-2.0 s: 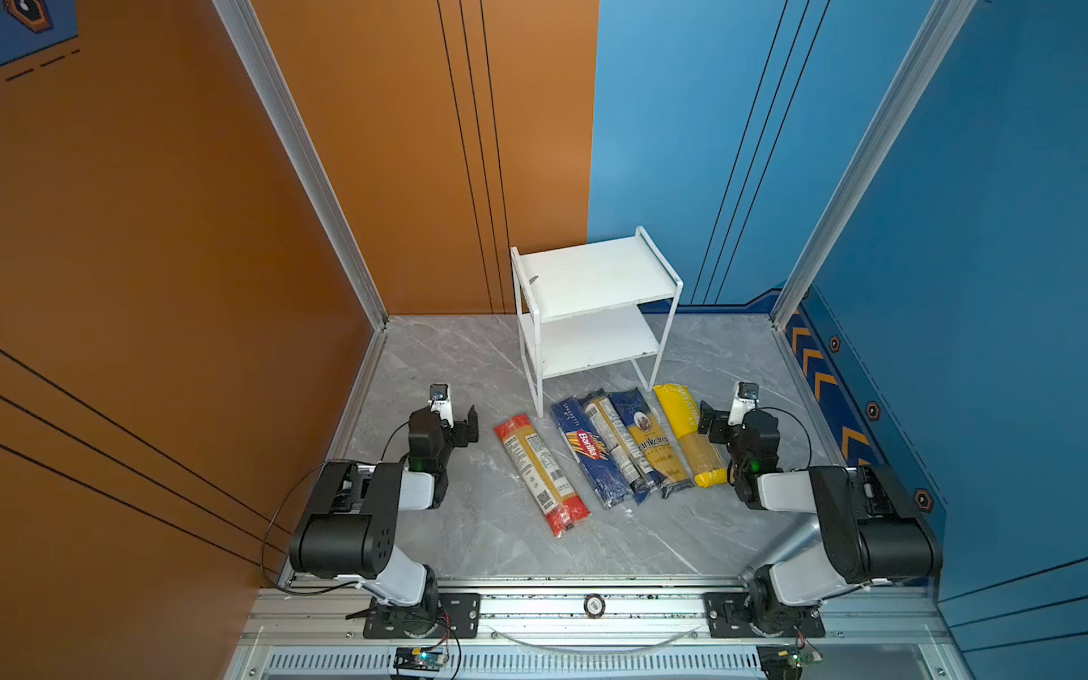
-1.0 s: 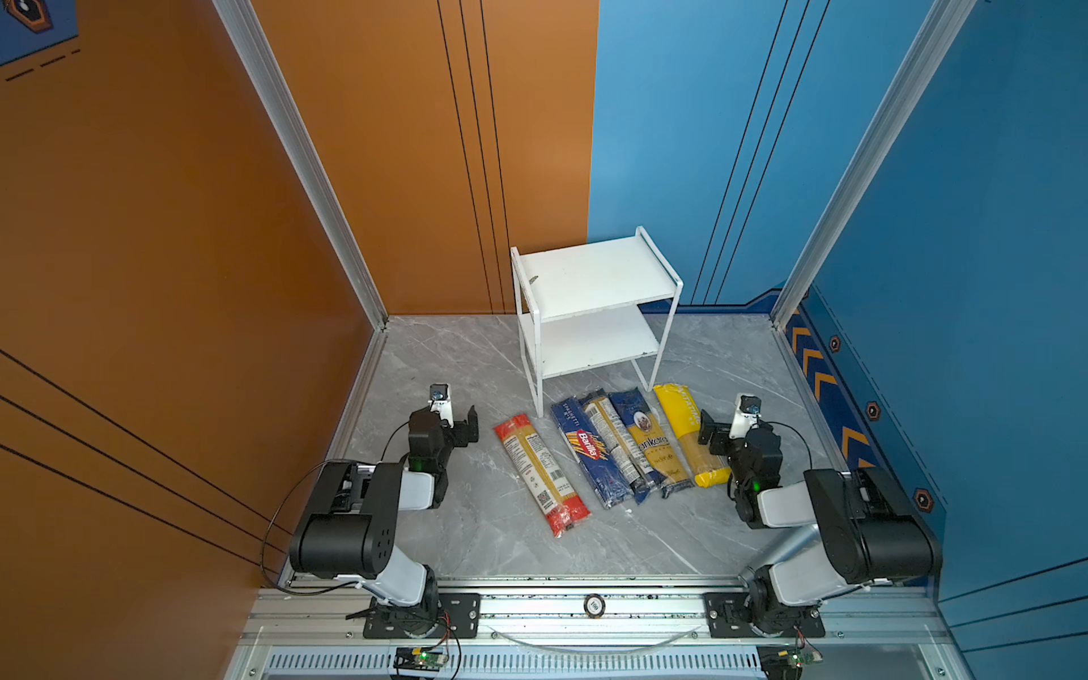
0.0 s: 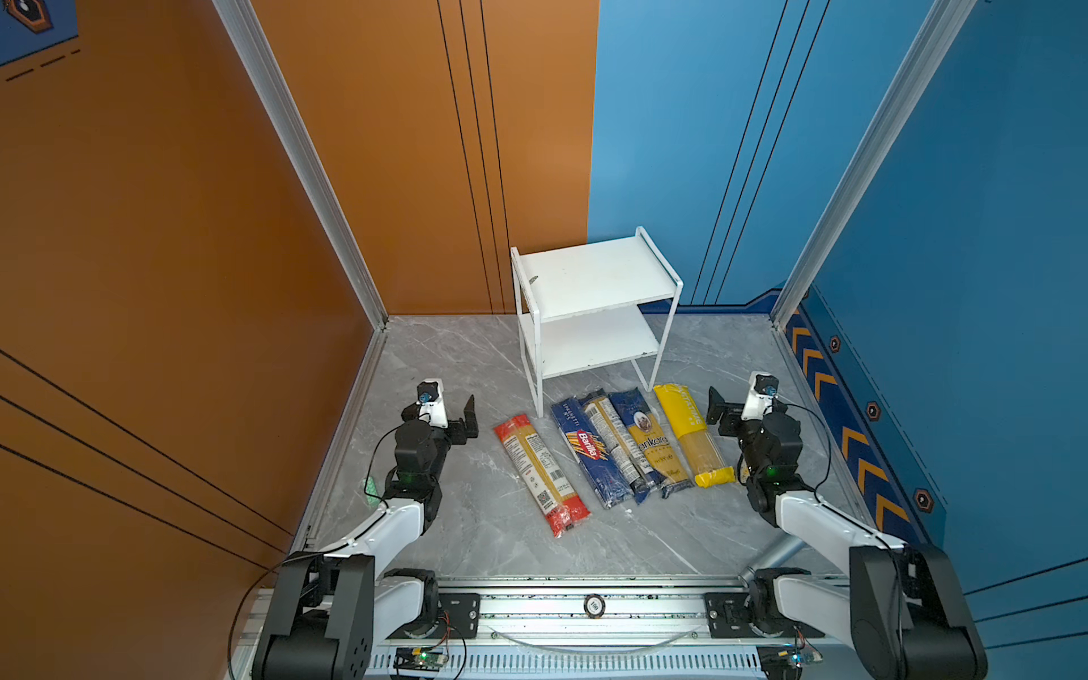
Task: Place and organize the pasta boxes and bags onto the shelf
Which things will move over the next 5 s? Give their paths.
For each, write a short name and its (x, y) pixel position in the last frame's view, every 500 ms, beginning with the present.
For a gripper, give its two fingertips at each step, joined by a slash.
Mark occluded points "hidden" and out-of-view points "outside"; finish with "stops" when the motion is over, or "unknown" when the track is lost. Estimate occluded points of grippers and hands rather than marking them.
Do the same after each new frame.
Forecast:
robot's left gripper: (430, 397)/(474, 398) (461, 400)/(503, 404) (477, 419)/(515, 416) (481, 432)/(518, 426) (483, 441)/(520, 436) (484, 443)/(519, 437) (481, 445)/(515, 437) stops
robot's right gripper: (714, 389)/(759, 392) (702, 398)/(745, 396) (649, 430)/(683, 415) (591, 478)/(622, 451) (553, 492)/(585, 463) (539, 494)/(573, 467) (538, 499)/(572, 474) (532, 501)/(565, 478) (533, 504)/(566, 480) (542, 513)/(573, 489) (542, 513)/(568, 492)

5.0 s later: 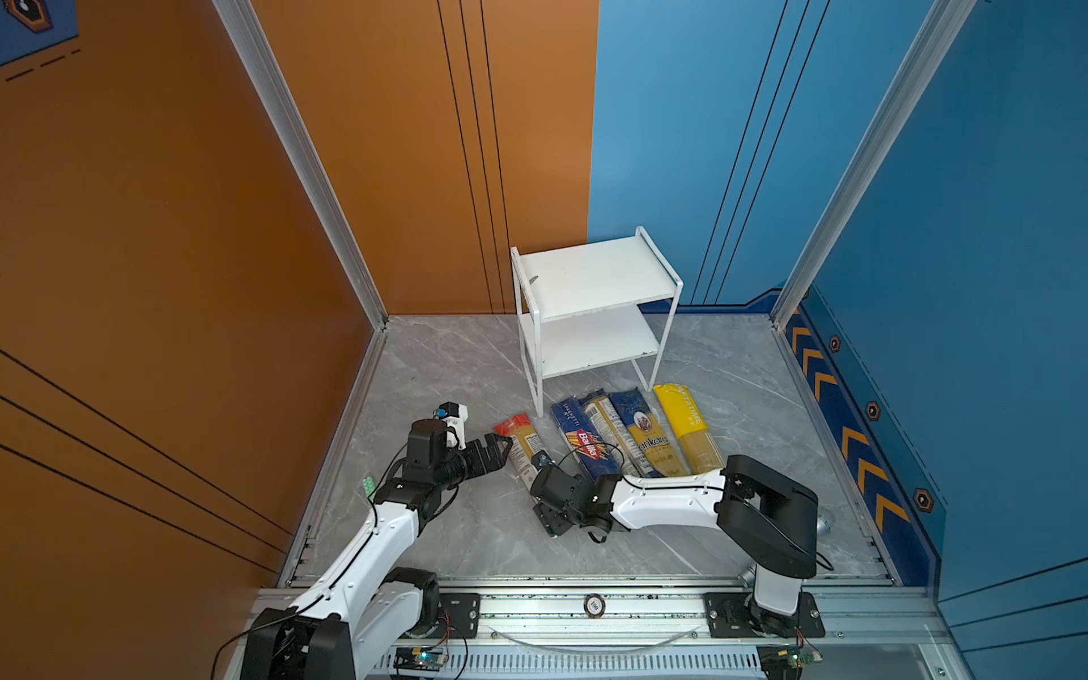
red spaghetti bag: (541, 474) (541, 474) (540, 473) (539, 472) (539, 471) (541, 469) (549, 466) (554, 467) (556, 469) (563, 467) (564, 467)
robot's right gripper: (542, 513)/(568, 492) (546, 509)/(565, 493) (549, 504)/(561, 495) (550, 502)/(561, 494) (551, 501)/(561, 494) (553, 498)/(563, 492) (565, 496)/(573, 490) (570, 497)/(578, 492) (573, 497)/(580, 492) (580, 495)/(587, 490) (582, 494)/(589, 489)

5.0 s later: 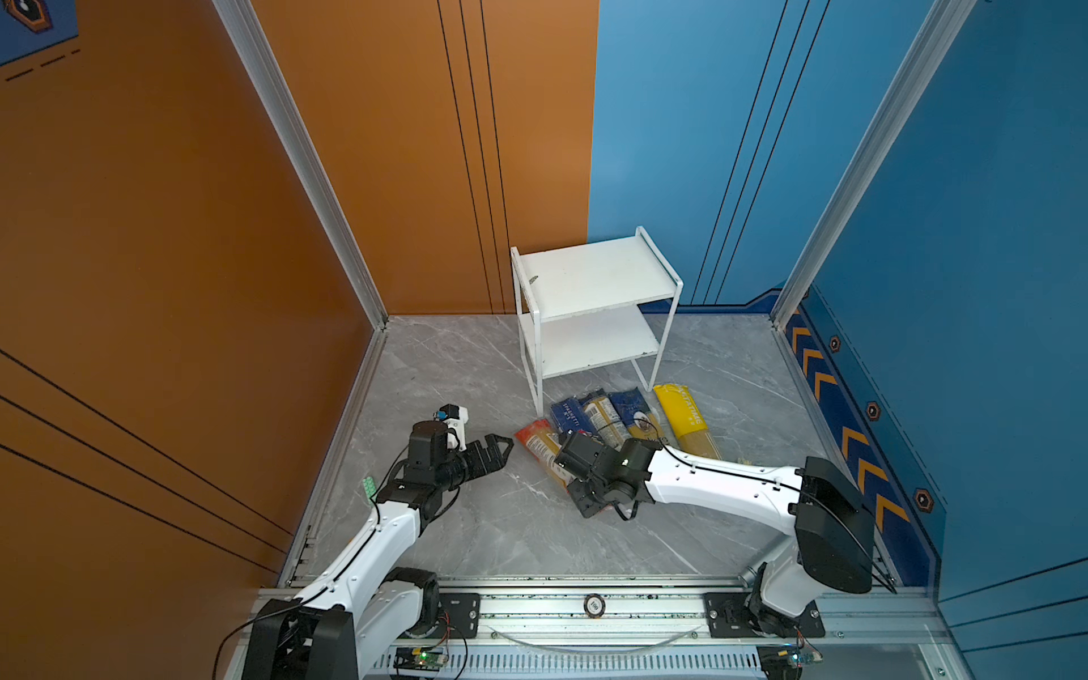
red spaghetti bag: (564, 467) (566, 466) (566, 452) (576, 442) (585, 419) (592, 399) (604, 357) (600, 304) (589, 271) (586, 259) (569, 261)
robot's right gripper: (582, 494)/(589, 489) (584, 493)/(592, 488) (588, 481)/(596, 476) (602, 472)/(610, 467) (616, 451)/(624, 446) (626, 436)/(634, 430) (637, 404)/(646, 399) (624, 352)/(635, 349) (607, 317)/(618, 315) (599, 305)/(609, 304) (584, 303)/(593, 302)

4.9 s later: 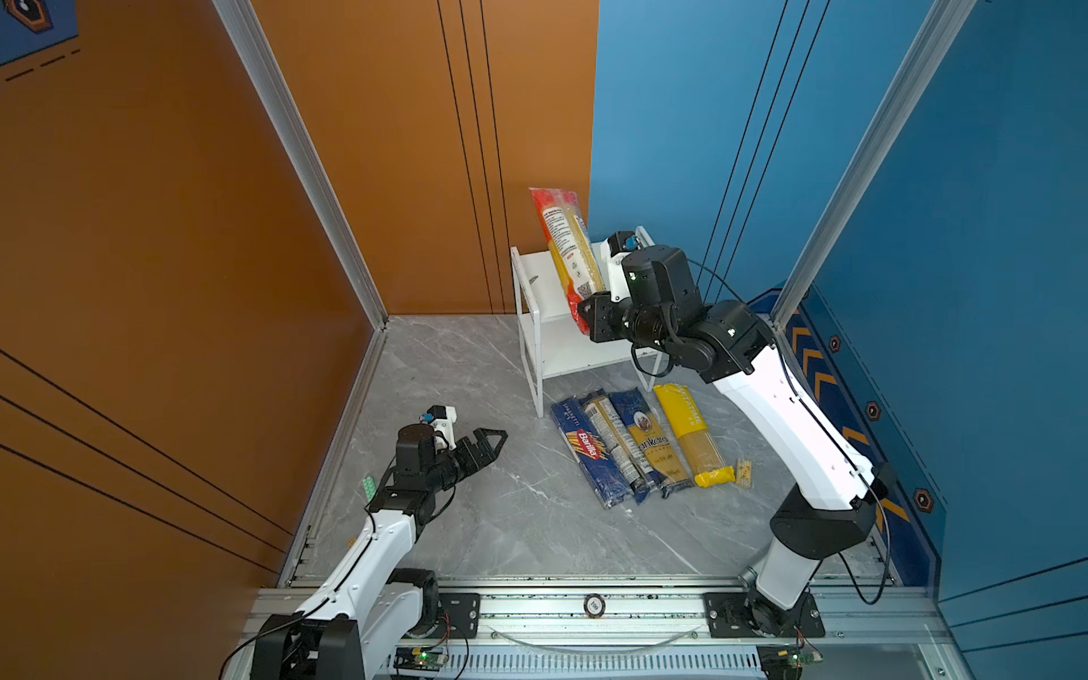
red spaghetti bag: (569, 260) (566, 262) (563, 265) (560, 267) (557, 269) (554, 270) (555, 269) (556, 269) (555, 275) stops
robot's right gripper: (584, 305)/(594, 304) (582, 304)/(591, 304) (573, 305)/(582, 305) (569, 304)/(578, 304) (565, 307)/(573, 307) (561, 309)/(570, 309) (561, 308)/(570, 308) (562, 307)/(570, 307) (562, 307)/(571, 307) (561, 295)/(573, 296) (562, 295)/(573, 296)

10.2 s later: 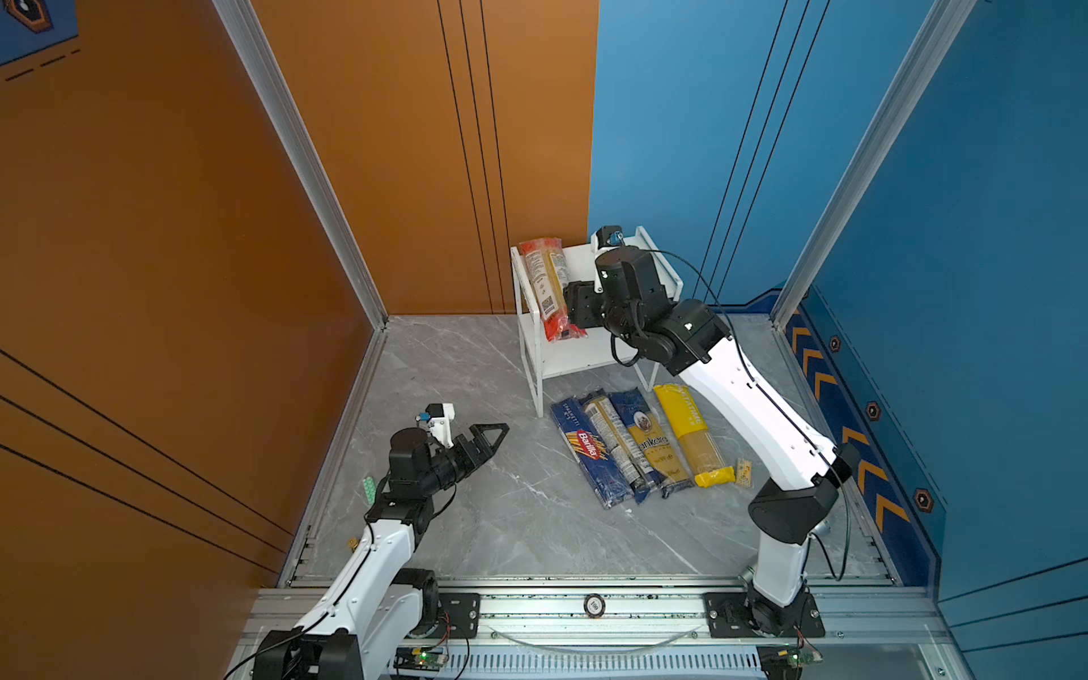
robot's left gripper: (488, 444)/(507, 428) (500, 447)/(519, 430) (513, 452)/(534, 436) (513, 453)/(533, 437) (507, 458)/(529, 442) (502, 458)/(524, 440) (504, 458)/(527, 440) stops
robot's right gripper: (568, 291)/(601, 288) (614, 324)/(648, 319) (656, 393)/(688, 389) (624, 456)/(656, 444) (600, 482)/(632, 465) (594, 494)/(623, 474) (596, 484)/(624, 468) (595, 485)/(622, 469) stops

